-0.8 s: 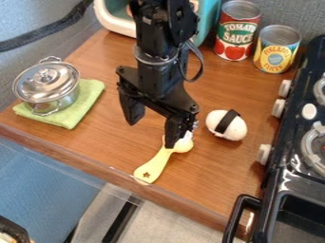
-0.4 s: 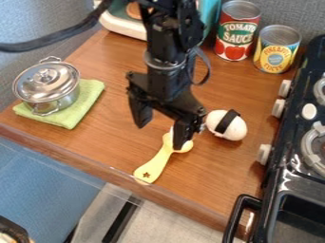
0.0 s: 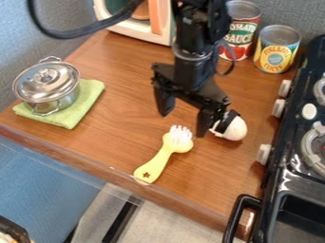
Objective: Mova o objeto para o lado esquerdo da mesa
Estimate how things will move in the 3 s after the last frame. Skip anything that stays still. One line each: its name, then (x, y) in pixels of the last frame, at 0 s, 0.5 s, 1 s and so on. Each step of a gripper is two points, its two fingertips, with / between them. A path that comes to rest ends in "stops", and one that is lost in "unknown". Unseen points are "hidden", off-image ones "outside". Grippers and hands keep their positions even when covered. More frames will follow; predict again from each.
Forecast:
white toy sushi with black band: (226, 125) (227, 124) (230, 123) (226, 116) (198, 84) (152, 44) (123, 36)
black robot gripper: (165, 115)/(200, 136) (195, 108)/(231, 126) (205, 119)/(241, 135) (210, 120)/(238, 132) (184, 88)/(209, 98) (138, 51)/(163, 55) (110, 45)/(136, 46)

